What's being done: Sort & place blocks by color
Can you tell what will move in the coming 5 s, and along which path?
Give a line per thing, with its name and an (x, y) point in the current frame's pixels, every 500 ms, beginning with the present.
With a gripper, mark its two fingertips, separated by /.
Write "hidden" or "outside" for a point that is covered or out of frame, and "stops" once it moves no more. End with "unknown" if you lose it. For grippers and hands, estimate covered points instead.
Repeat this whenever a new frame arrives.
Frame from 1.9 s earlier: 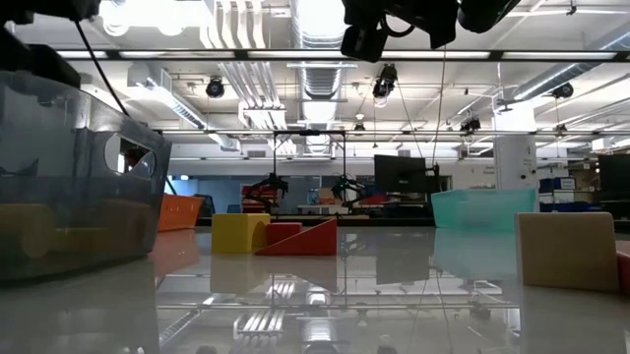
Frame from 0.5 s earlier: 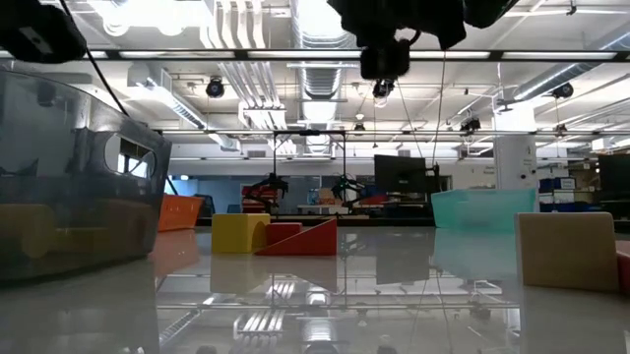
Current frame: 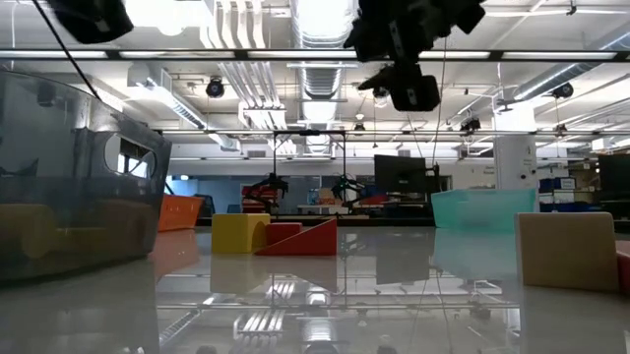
red half-round block: (283, 234) (283, 234) (283, 234) (283, 234) (283, 234) (283, 235) (282, 235) (294, 225) (337, 187) (383, 144) (424, 135)
robot's left gripper: (89, 16)/outside (164, 26)/(159, 11) (174, 33)/(170, 22) (173, 43)/(168, 33) (172, 46)/(167, 35) (172, 45)/(167, 36) (172, 45)/(167, 35) (172, 45)/(167, 36) (173, 45)/(168, 36) (187, 36)/(183, 28) (209, 40)/(208, 32)
robot's right gripper: (347, 46)/(360, 83) (339, 55)/(348, 85) (313, 86)/(317, 107) (299, 168)/(308, 180) (295, 218)/(303, 224) (284, 223)/(293, 228) (278, 221)/(283, 224) (279, 222)/(284, 225) (329, 178)/(339, 184) (374, 137)/(388, 142) (418, 131)/(432, 133)

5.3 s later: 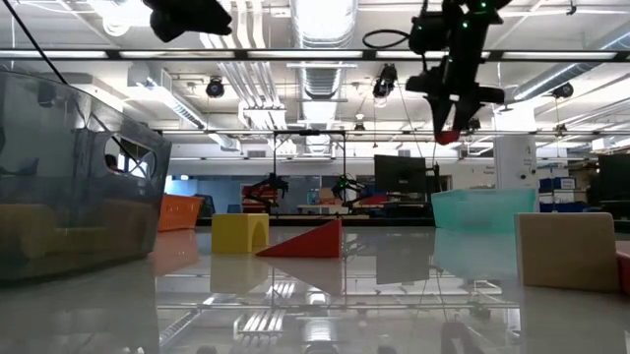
red half-round block: (447, 137) (457, 161) hidden hidden hidden hidden hidden hidden hidden hidden hidden
robot's left gripper: (228, 33)/(228, 24) (244, 27)/(246, 18) (246, 30)/(248, 21) (246, 31)/(248, 23) (243, 49)/(248, 39) (260, 52)/(266, 39) (283, 47)/(288, 37) (288, 35)/(288, 35) (291, 14)/(291, 14) (286, 97)/(275, 80) (316, 196)/(298, 190)
robot's right gripper: (438, 136)/(451, 137) (449, 158)/(464, 160) (448, 196)/(464, 197) (445, 209)/(466, 209) (425, 173)/(446, 180) (406, 120)/(424, 134) (411, 120)/(427, 133) (419, 121)/(435, 134) (420, 117)/(435, 132) stops

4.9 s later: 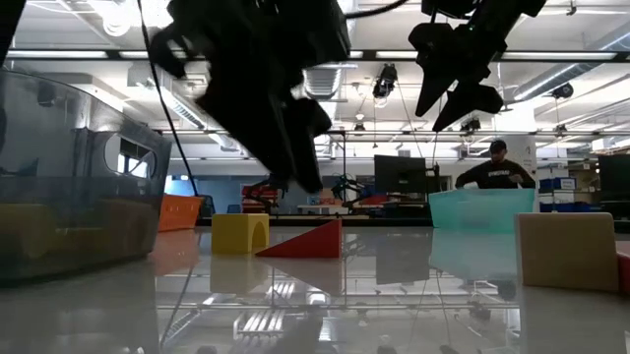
red wedge block: (311, 242) (311, 242) (310, 239) (310, 237) (310, 234) (314, 185) (315, 55) hidden hidden hidden hidden
robot's left gripper: (309, 182)/(287, 170) (324, 201)/(308, 192) (329, 217)/(314, 211) (332, 235)/(323, 230) (325, 238)/(320, 235) (315, 212)/(312, 209) (325, 64)/(325, 60) outside outside outside outside
robot's right gripper: (418, 115)/(434, 130) (418, 115)/(434, 130) (418, 115)/(434, 130) (418, 115)/(434, 130) (418, 116)/(434, 130) (413, 94)/(427, 111) outside/(371, 3) outside outside outside outside

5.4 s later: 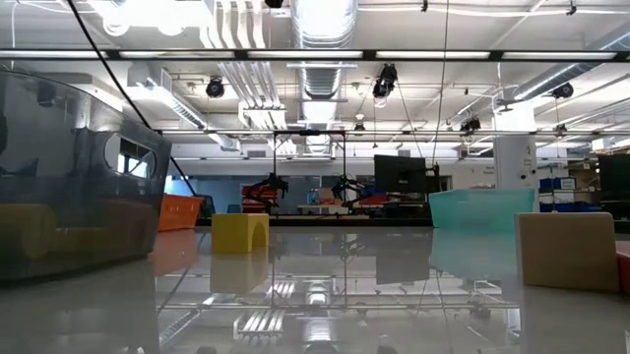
red wedge block: hidden hidden hidden hidden hidden (374, 15) (424, 82) (468, 146) (486, 185) hidden hidden
robot's right gripper: outside outside outside outside outside outside/(357, 2) (430, 105)/(438, 108) (450, 153)/(459, 154) (469, 195)/(478, 196) (479, 212)/(491, 212) (467, 192)/(480, 192)

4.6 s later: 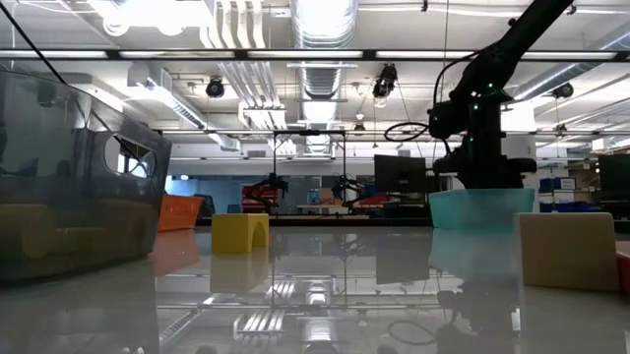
yellow arch block: (240, 233) (240, 233) (240, 233) (240, 233) (240, 233) (240, 233) (240, 233) (235, 233) (238, 219) (249, 171) (251, 105)
robot's left gripper: outside outside (278, 54)/(291, 28) (259, 91)/(278, 78) (241, 147)/(264, 141) (235, 177)/(271, 172) (223, 208)/(261, 204) (220, 231)/(258, 228) (230, 230)/(251, 229) (266, 181)/(283, 174) (265, 109)/(266, 99)
robot's right gripper: (478, 212)/(492, 212) (461, 180)/(473, 181) (438, 123)/(449, 126) (435, 115)/(445, 119) stops

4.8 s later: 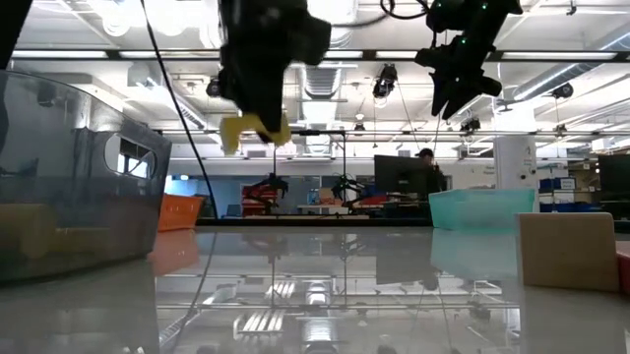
yellow arch block: (255, 131) (235, 73) (153, 37) (42, 18) (2, 43) hidden hidden hidden hidden hidden hidden
robot's left gripper: (264, 142)/(270, 134) (258, 81)/(255, 74) (193, 46)/(185, 34) (51, 1)/outside outside outside outside (18, 45)/outside (178, 62)/(173, 38) (216, 63)/(216, 43) (215, 71)/(215, 54)
robot's right gripper: (434, 116)/(443, 119) (433, 116)/(443, 119) (433, 116)/(443, 119) (433, 115)/(443, 119) (433, 115)/(442, 119) (433, 115)/(442, 119) (431, 114)/(440, 119) (414, 95)/(424, 104) (425, 41)/(432, 59) outside/(534, 12) outside/(619, 36)

